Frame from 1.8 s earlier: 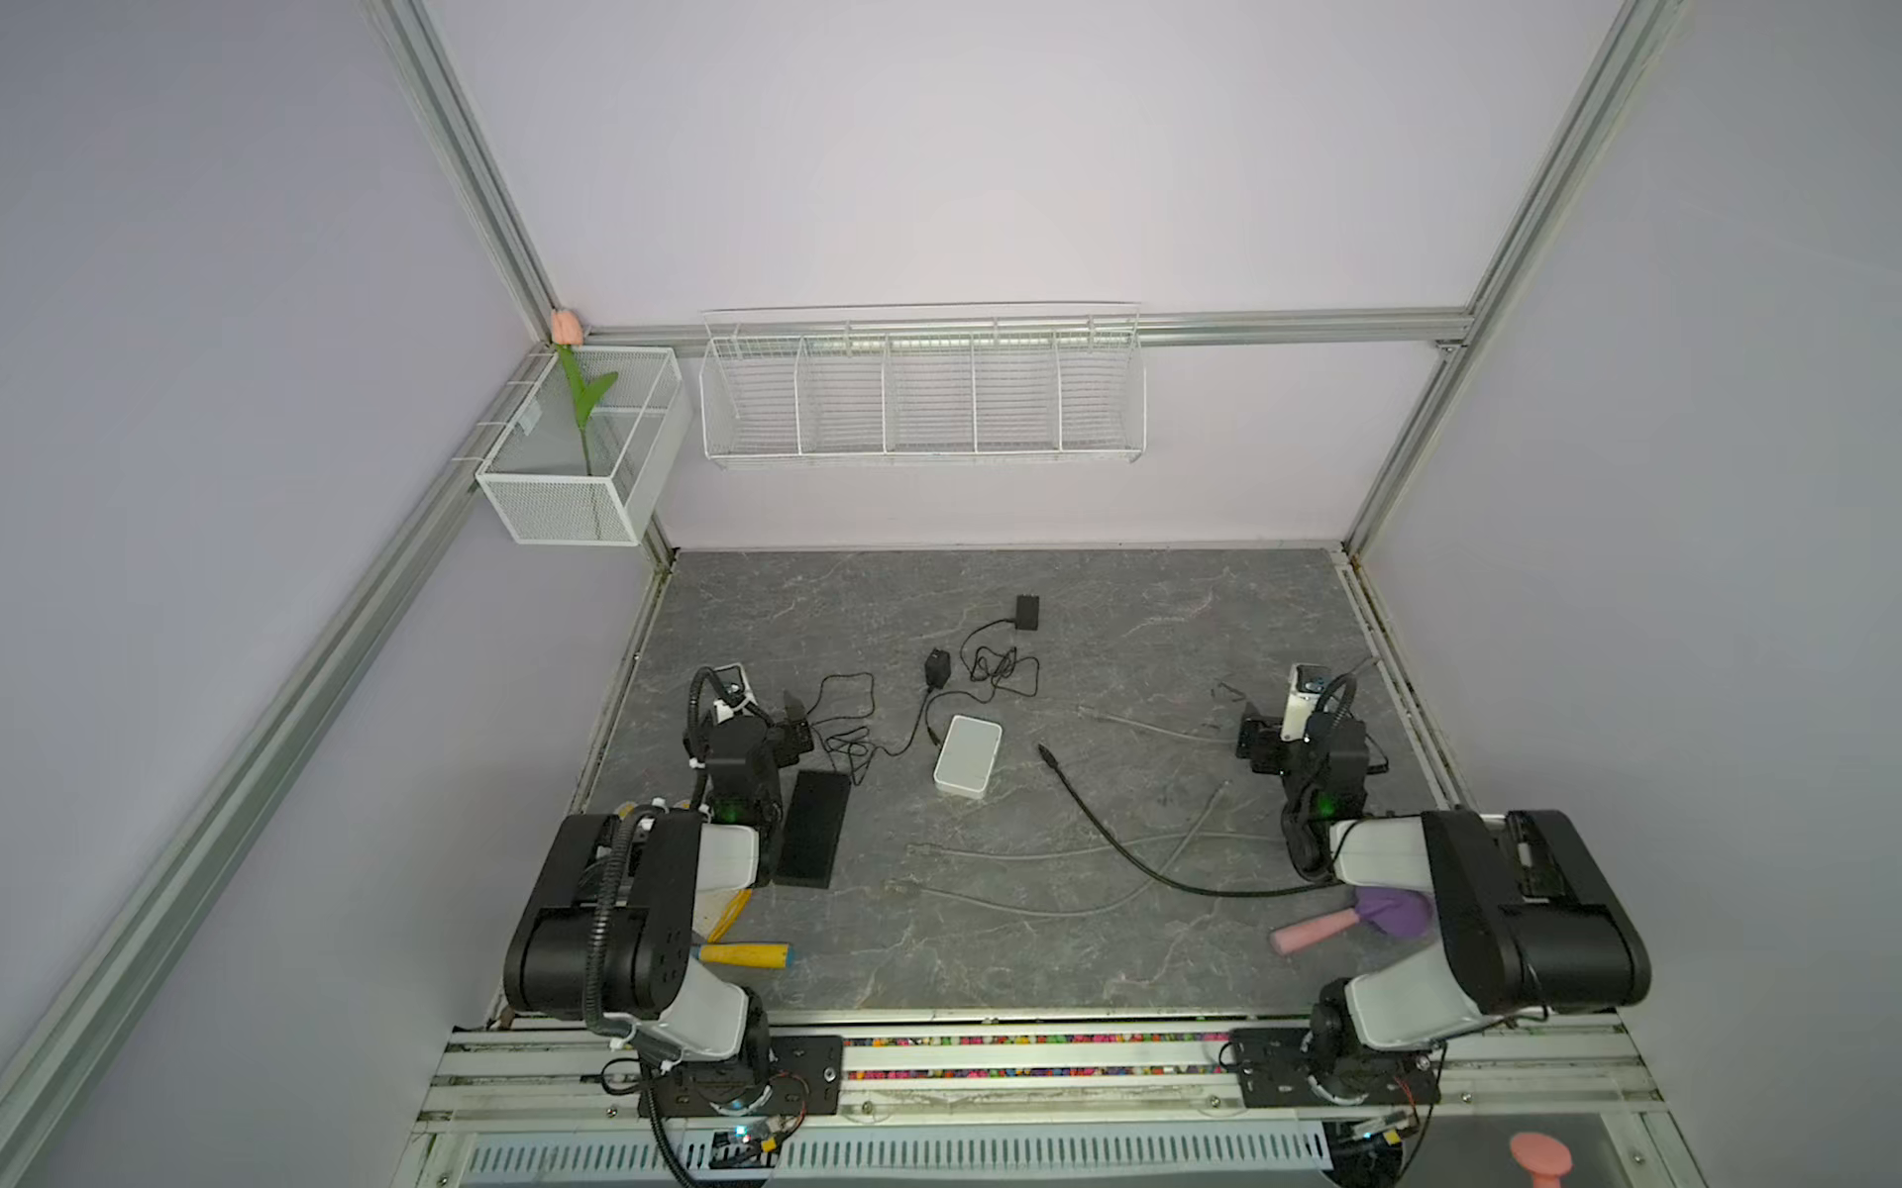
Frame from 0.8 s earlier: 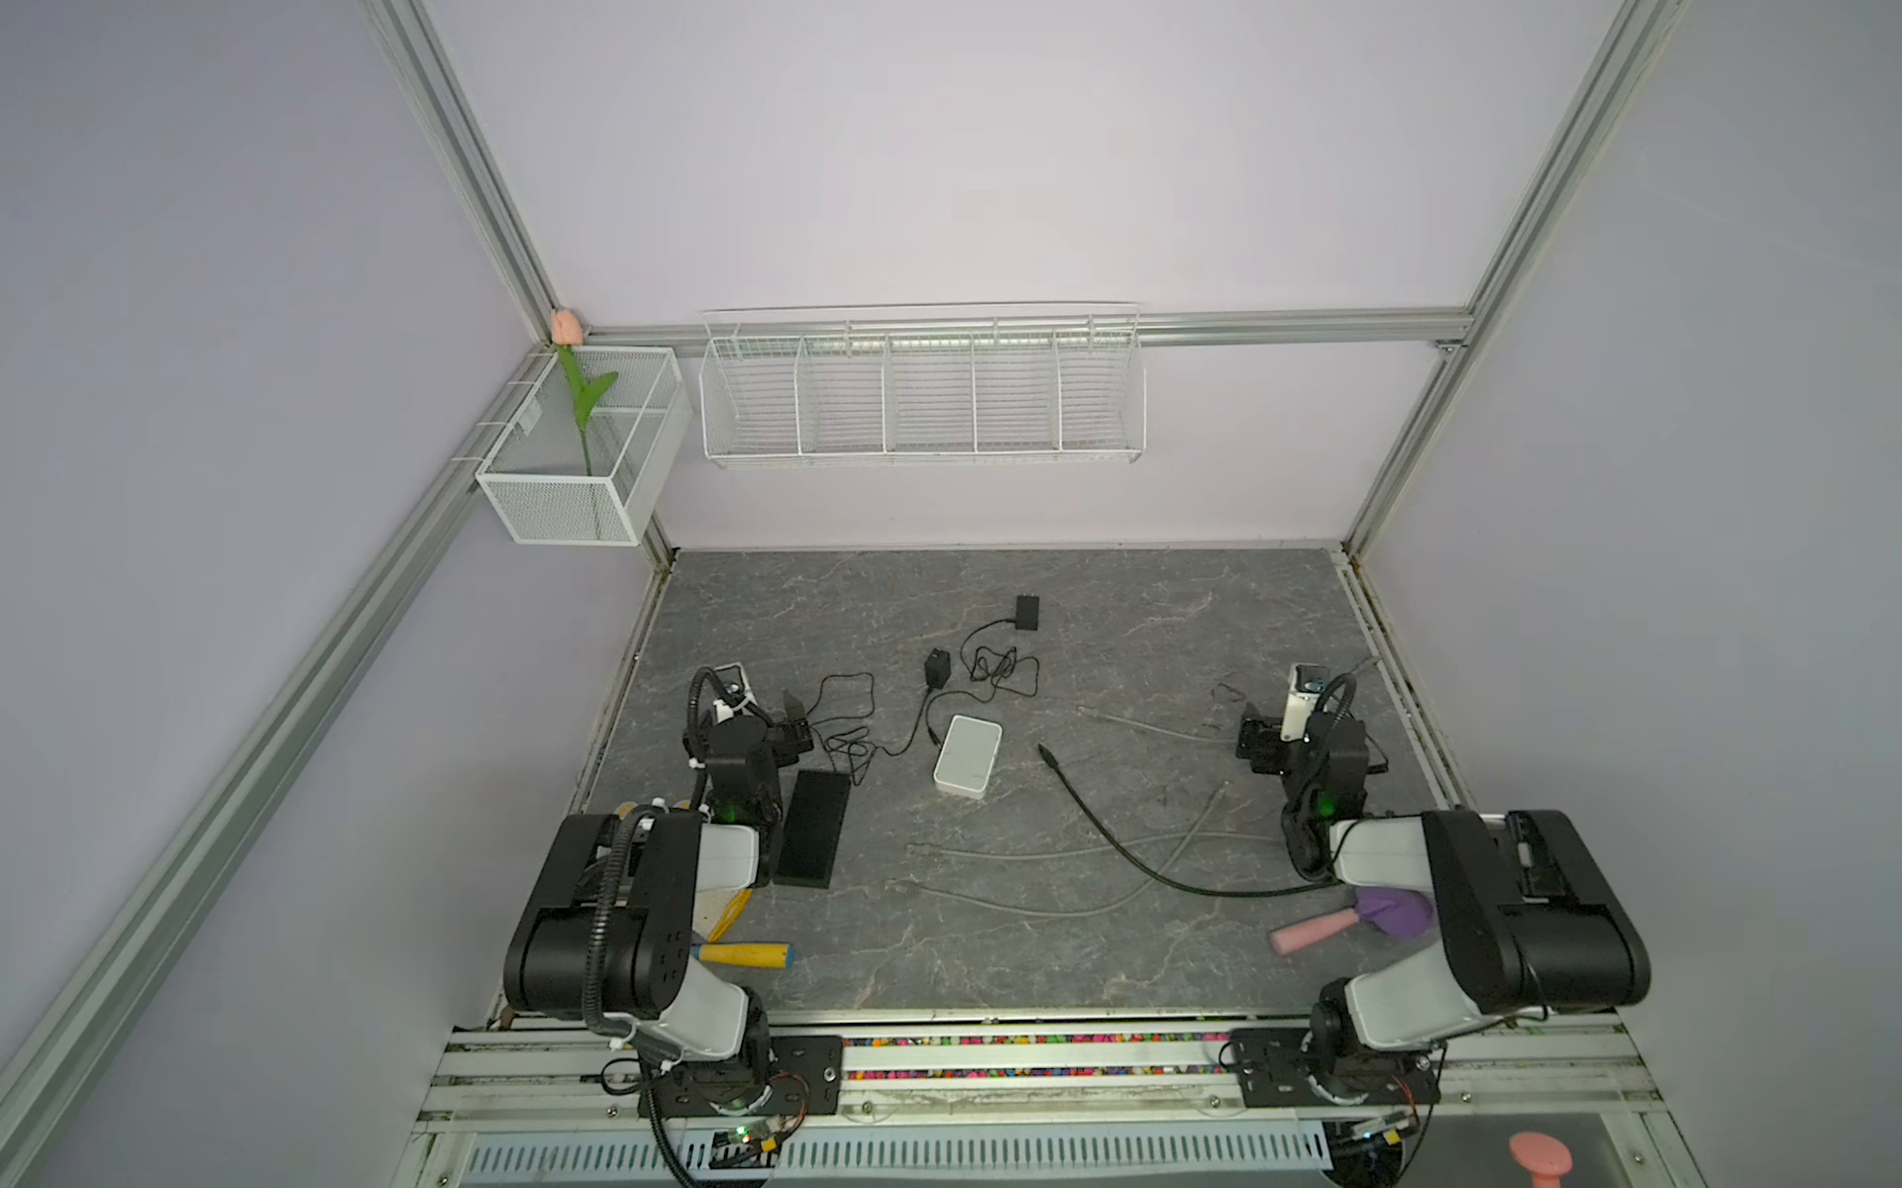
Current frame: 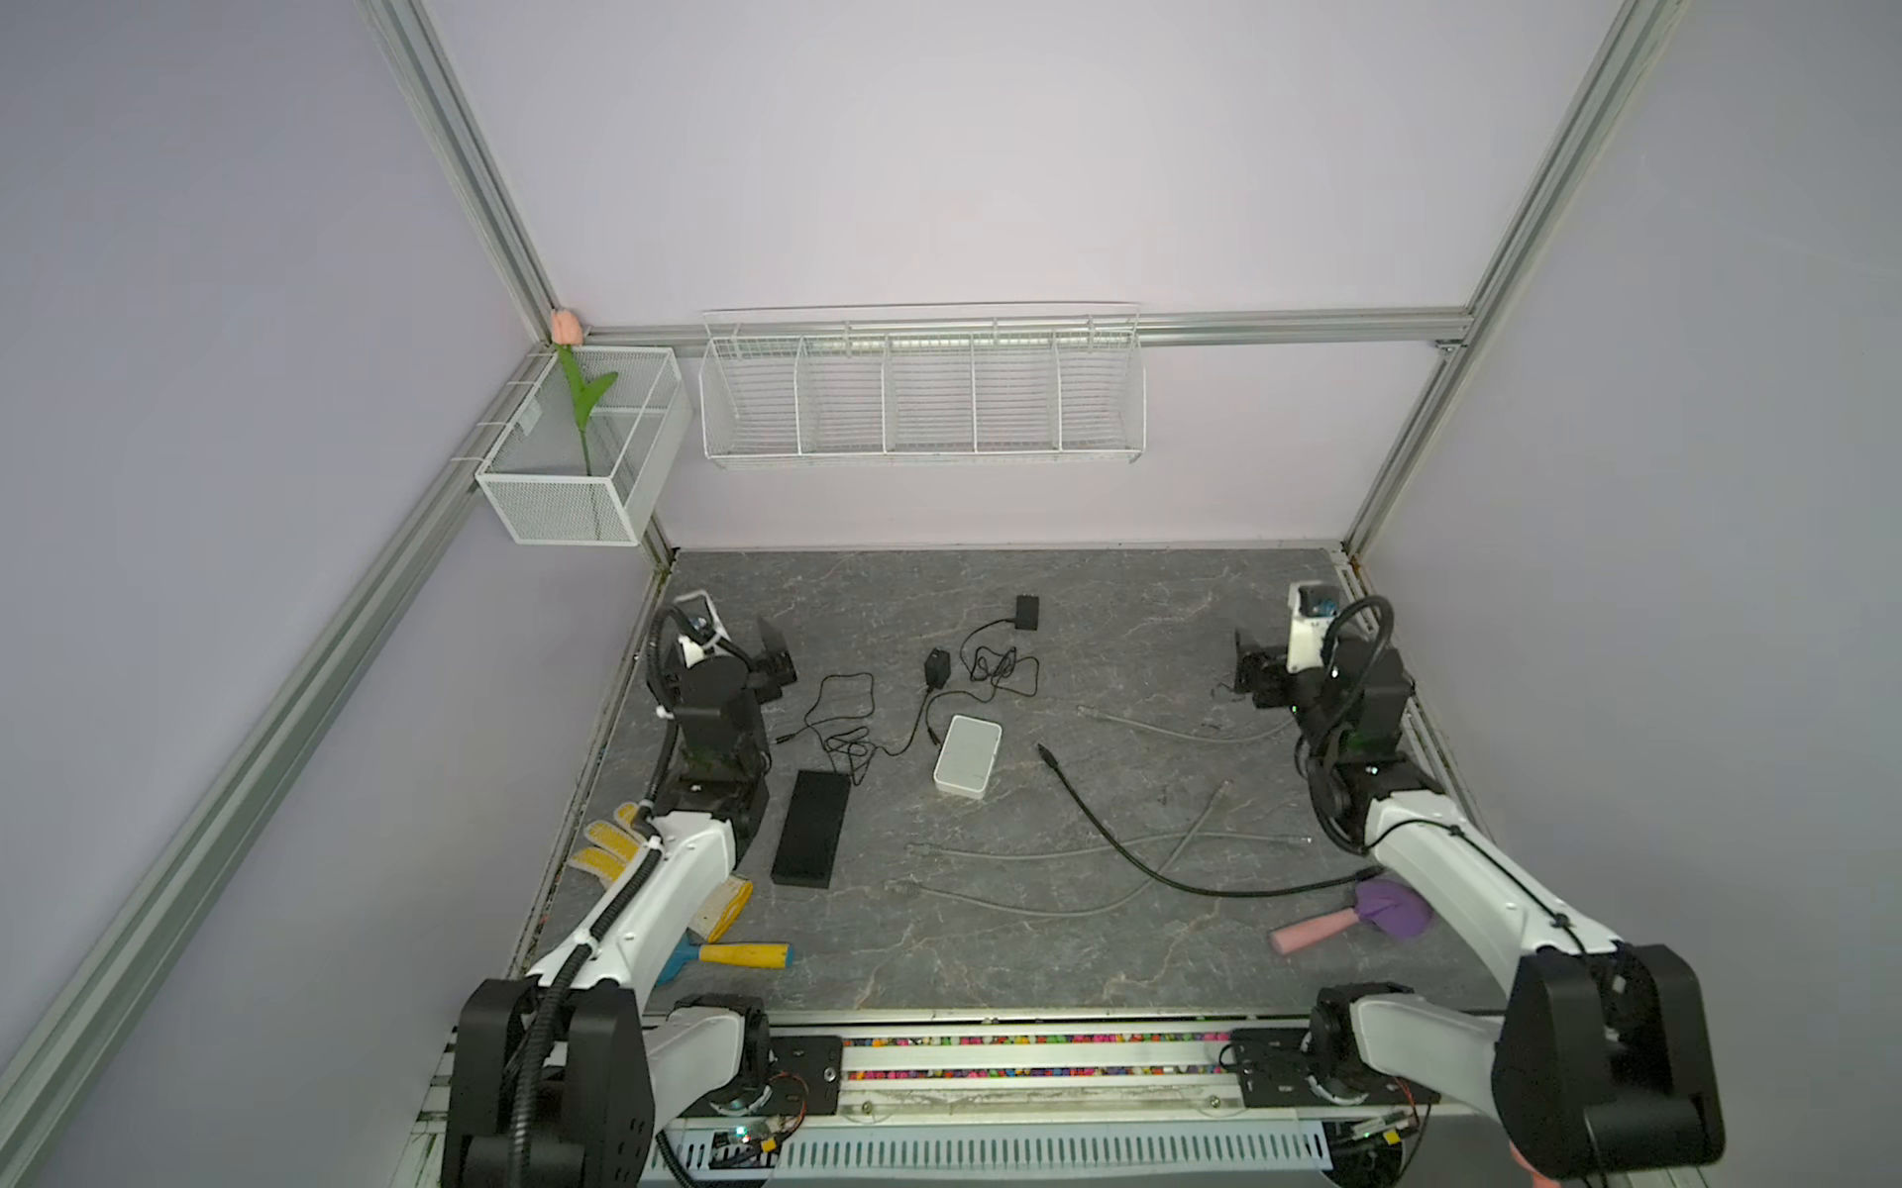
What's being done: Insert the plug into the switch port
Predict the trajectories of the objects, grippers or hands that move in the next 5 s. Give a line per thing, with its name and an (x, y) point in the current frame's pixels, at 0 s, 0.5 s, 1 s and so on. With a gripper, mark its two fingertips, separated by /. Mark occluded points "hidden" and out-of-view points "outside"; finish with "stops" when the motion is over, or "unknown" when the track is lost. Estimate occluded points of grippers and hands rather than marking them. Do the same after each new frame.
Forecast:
robot's left gripper: (679, 651)/(762, 628) (739, 666)/(803, 650) (799, 697)/(842, 687) (847, 675)/(888, 670) (823, 692)/(862, 685) (831, 699)/(860, 694) (828, 702)/(857, 698) (843, 712)/(872, 710) (850, 714)/(874, 714) (857, 718)/(870, 718) (867, 703)/(870, 703)
robot's right gripper: (1239, 638)/(1309, 633) (1221, 627)/(1281, 648) (1137, 663)/(1191, 667) (1101, 679)/(1154, 681) (1128, 743)/(1180, 731) (1116, 769)/(1156, 757) (1091, 782)/(1130, 766) (1090, 792)/(1129, 775) (1094, 793)/(1133, 775) stops

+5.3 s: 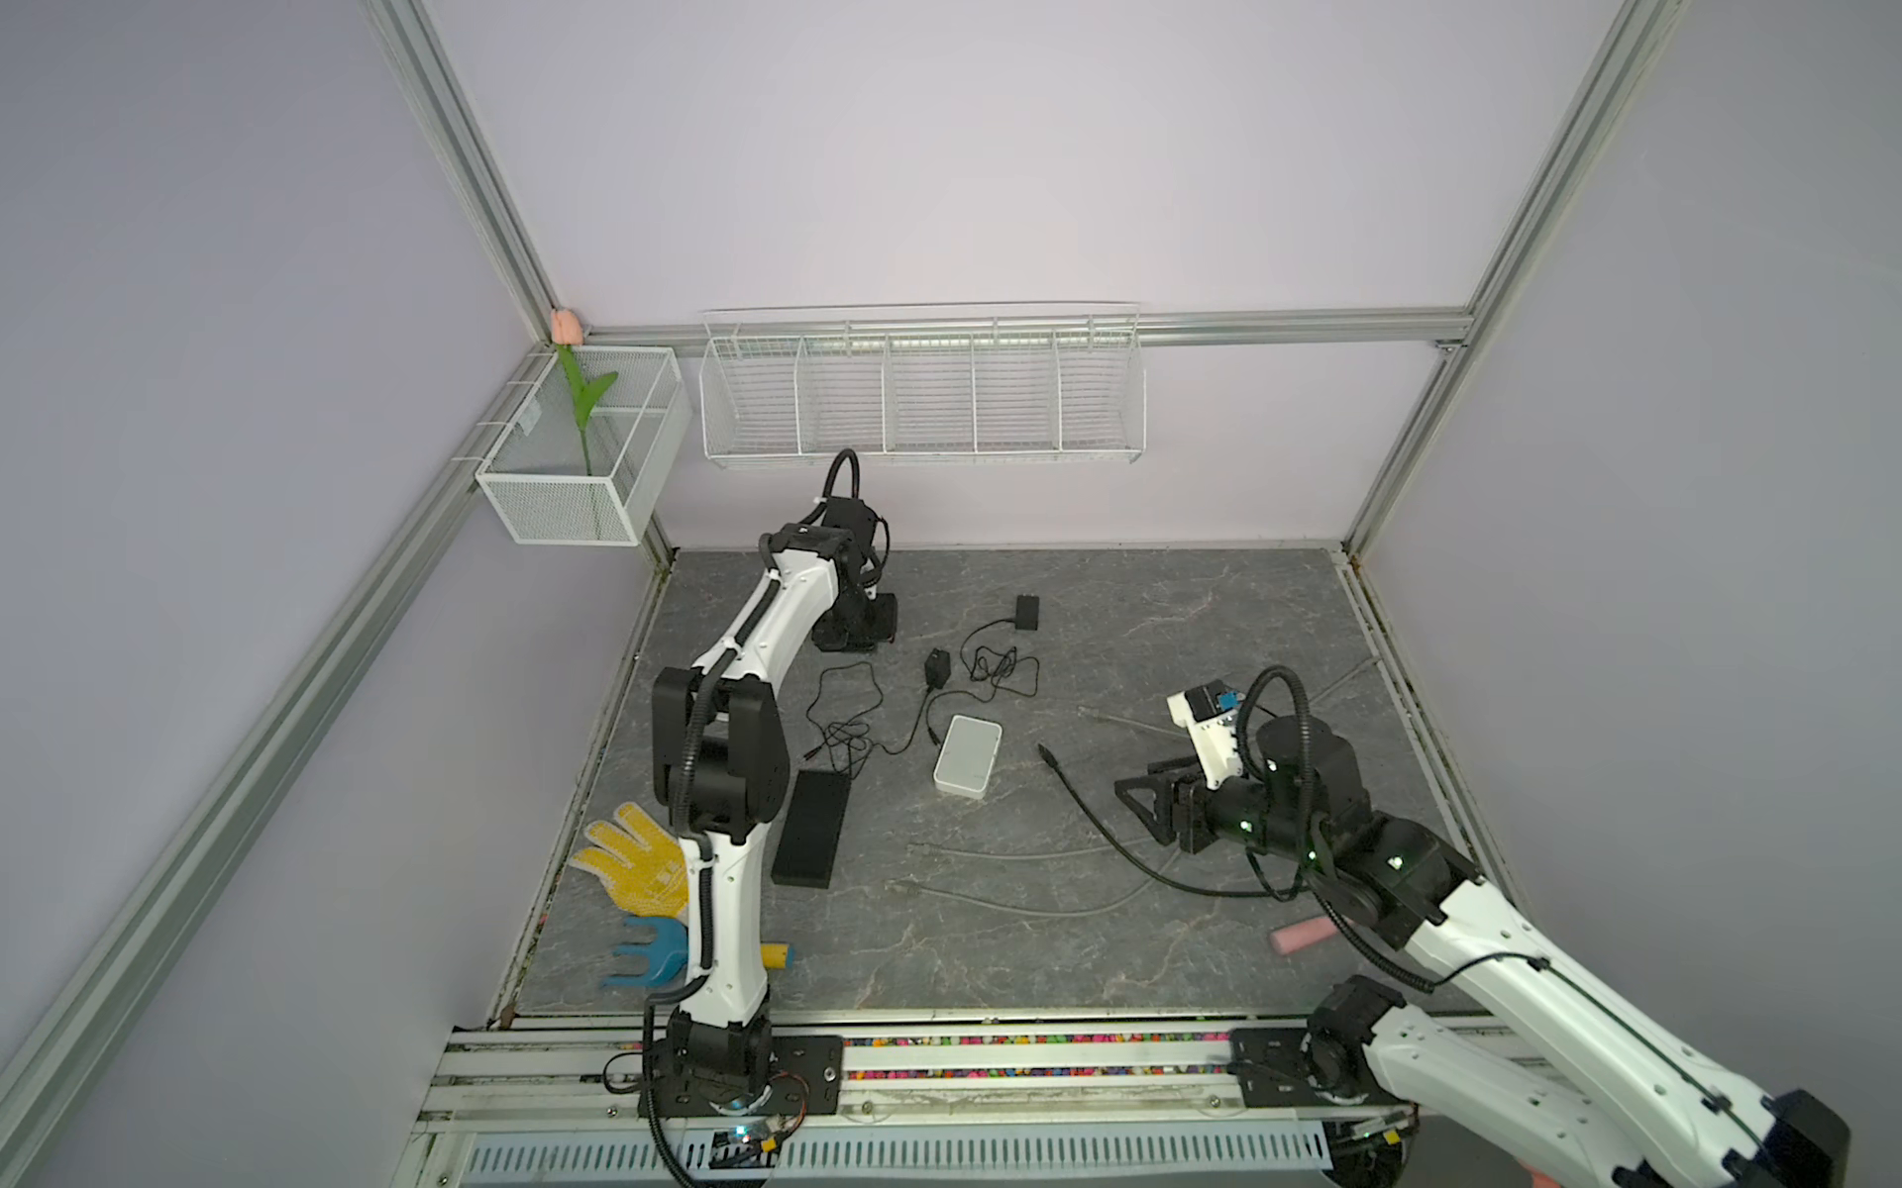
robot's left gripper: (877, 651)/(879, 651) (870, 681)/(886, 681) (864, 703)/(883, 703) (866, 711)/(879, 712) (874, 708)/(876, 708) (891, 647)/(894, 648) (845, 685)/(866, 684) (843, 707)/(864, 706) (857, 716)/(876, 716) (861, 715)/(864, 716) (863, 692)/(866, 692)
robot's right gripper: (1116, 787)/(1150, 771) (1119, 786)/(1157, 769) (1116, 794)/(1155, 776) (1118, 798)/(1157, 782) (1126, 794)/(1163, 778) (1136, 792)/(1172, 777) (1164, 822)/(1209, 808) stops

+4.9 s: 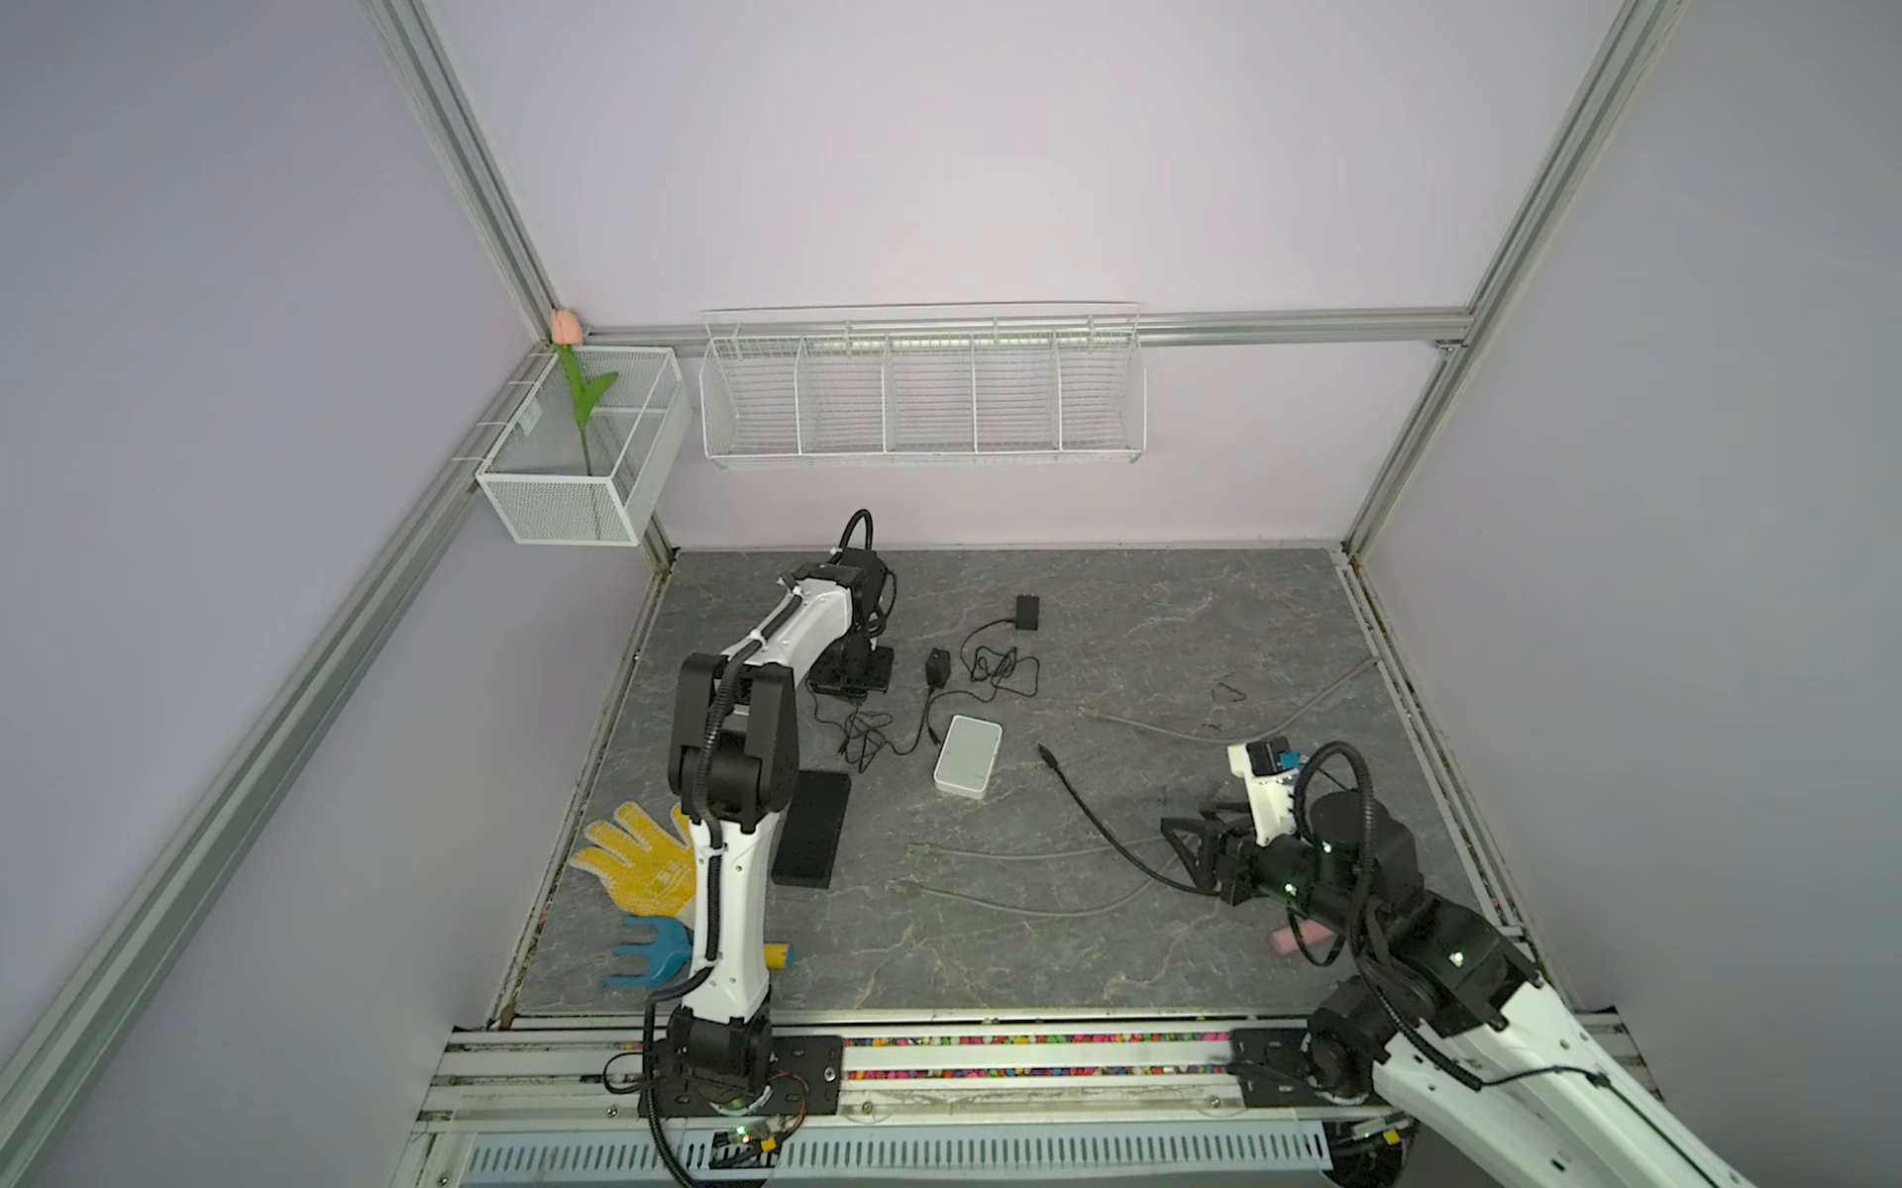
black network switch: (811, 826) (811, 826) (811, 826) (811, 826) (811, 826) (811, 826) (811, 826) (811, 826) (820, 823) (837, 817) (863, 791)
robot's left gripper: (861, 702)/(864, 703) (862, 643)/(865, 643) (907, 652)/(910, 652) (925, 702)/(928, 701) (920, 712)/(922, 712) (917, 712)/(919, 712) (808, 768)/(876, 747) (768, 815)/(845, 792) (785, 829)/(850, 810) (821, 821)/(857, 810) (830, 765)/(875, 749)
robot's right gripper: (1162, 823)/(1202, 809) (1163, 825)/(1202, 810) (1083, 797)/(1116, 772) (979, 764)/(1001, 744) (927, 789)/(945, 772) (920, 777)/(922, 774) (966, 725)/(969, 724) (994, 744)/(998, 743) (1007, 752)/(1010, 750) (1007, 748)/(1010, 748) (1017, 740)/(1021, 739)

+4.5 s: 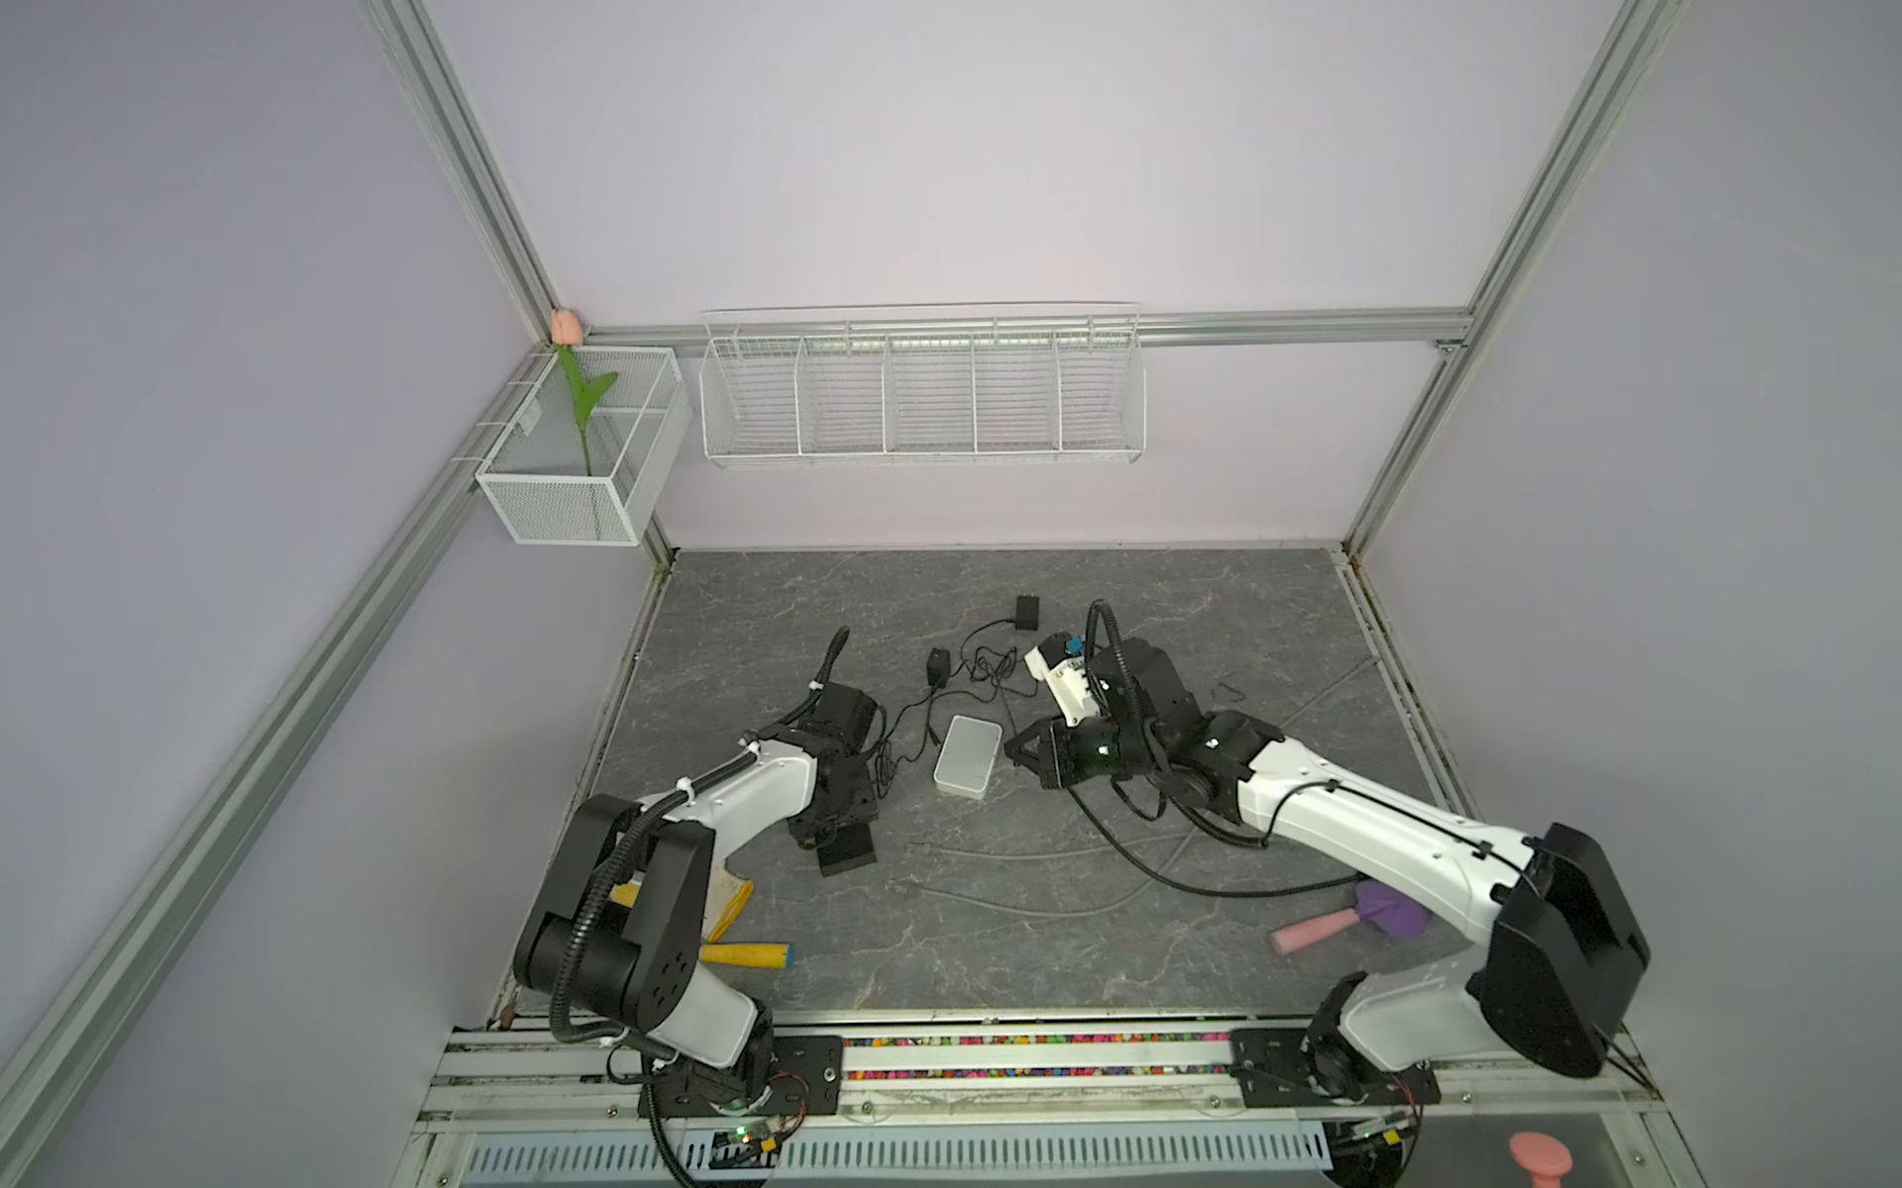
black network switch: (838, 817) (864, 789) (894, 768) (941, 788) (974, 816) stops
robot's left gripper: (821, 821)/(860, 809) (832, 759)/(877, 744) (888, 778)/(927, 779) (926, 787)/(963, 802) (968, 814)/(1006, 852) stops
robot's right gripper: (1007, 748)/(1010, 747) (1018, 739)/(1022, 737) (1031, 733)/(1034, 731) (1024, 731)/(1027, 729) (1031, 725)/(1034, 723) (1015, 760)/(1016, 757) (994, 773)/(996, 768) (980, 780)/(982, 775) stops

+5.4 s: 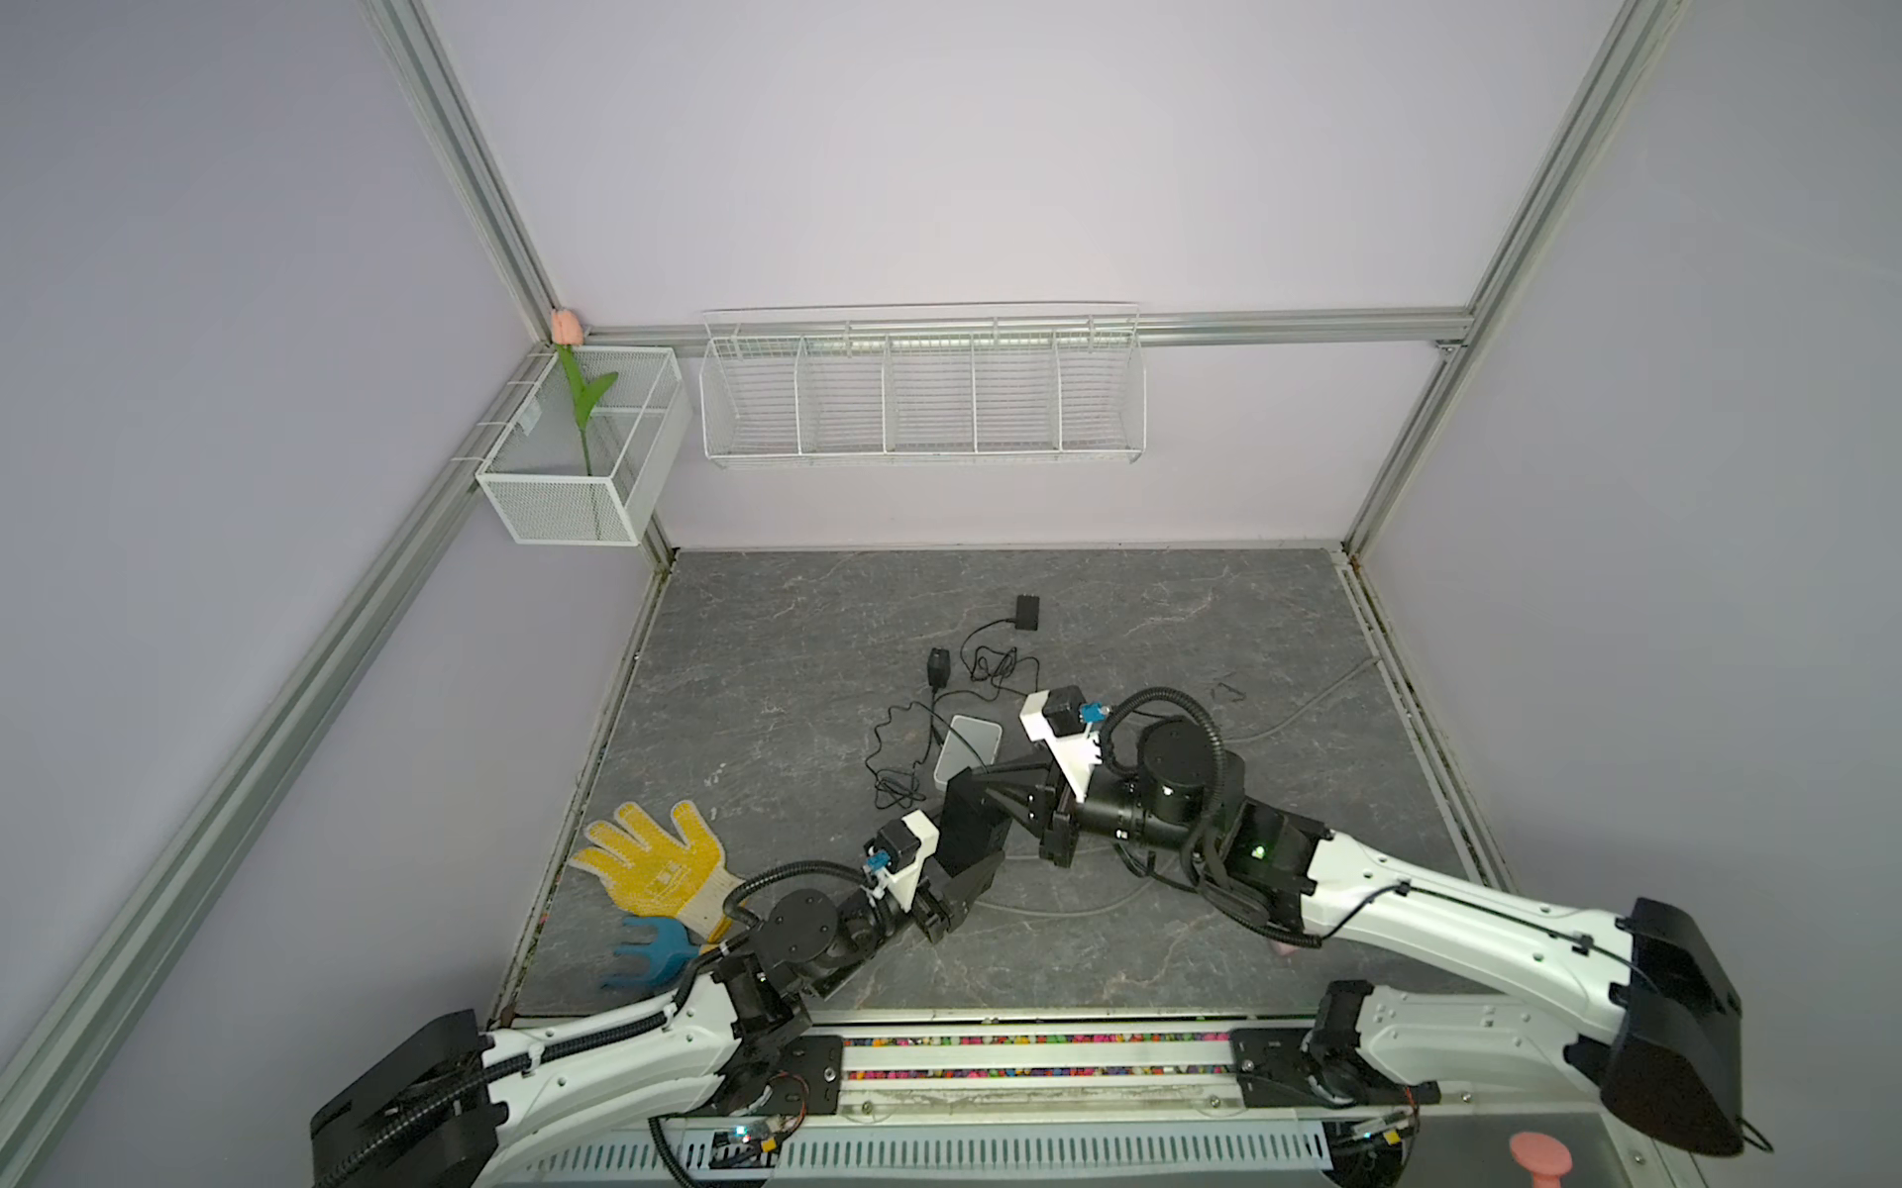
black network switch: (969, 826) (969, 826) (966, 826) (962, 826) (956, 826) (944, 821) (894, 797) (872, 798) (868, 816) (868, 839) (868, 862)
robot's left gripper: (959, 807)/(997, 850) (958, 806)/(997, 849) (953, 805)/(993, 844) (948, 807)/(989, 846) (944, 806)/(986, 842) (938, 804)/(980, 838) (864, 758)/(914, 765) (855, 811)/(901, 804) (850, 824)/(896, 815) (837, 846)/(884, 839) (846, 867)/(893, 861)
robot's right gripper: (972, 782)/(975, 778) (974, 782)/(976, 778) (968, 782)/(971, 777) (966, 785)/(969, 781) (963, 784)/(966, 781) (958, 786)/(963, 779) (994, 800)/(1026, 745) (999, 874)/(1015, 835) (975, 918)/(989, 882) (991, 882)/(993, 878) (1015, 899)/(1017, 891)

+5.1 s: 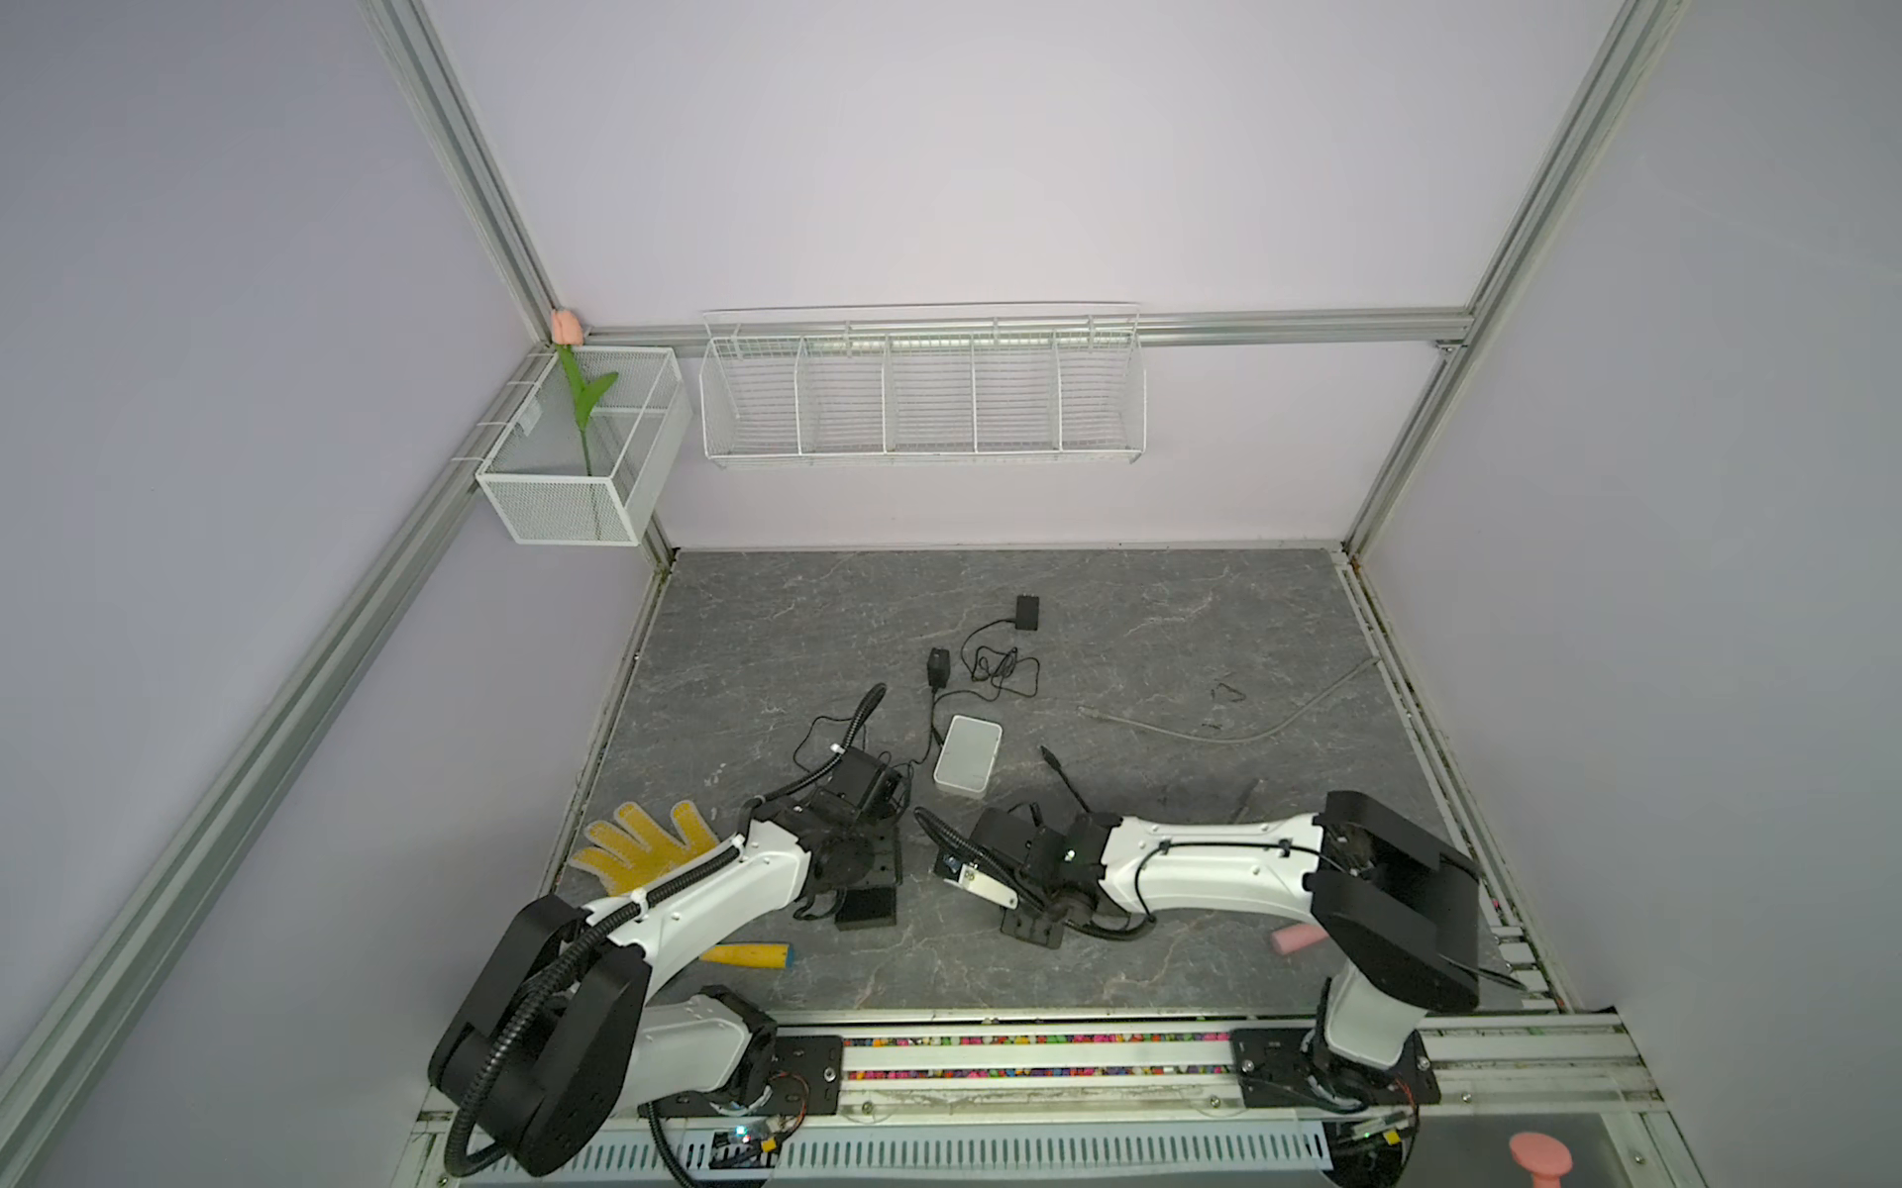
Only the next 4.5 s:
robot's right gripper: (1018, 904)/(1021, 892) (1013, 922)/(1019, 896) (972, 884)/(980, 860) (975, 902)/(982, 883) (980, 902)/(981, 899) (974, 900)/(975, 897) (980, 897)/(981, 892) (980, 922)/(987, 896) (961, 908)/(973, 879) (974, 917)/(982, 899)

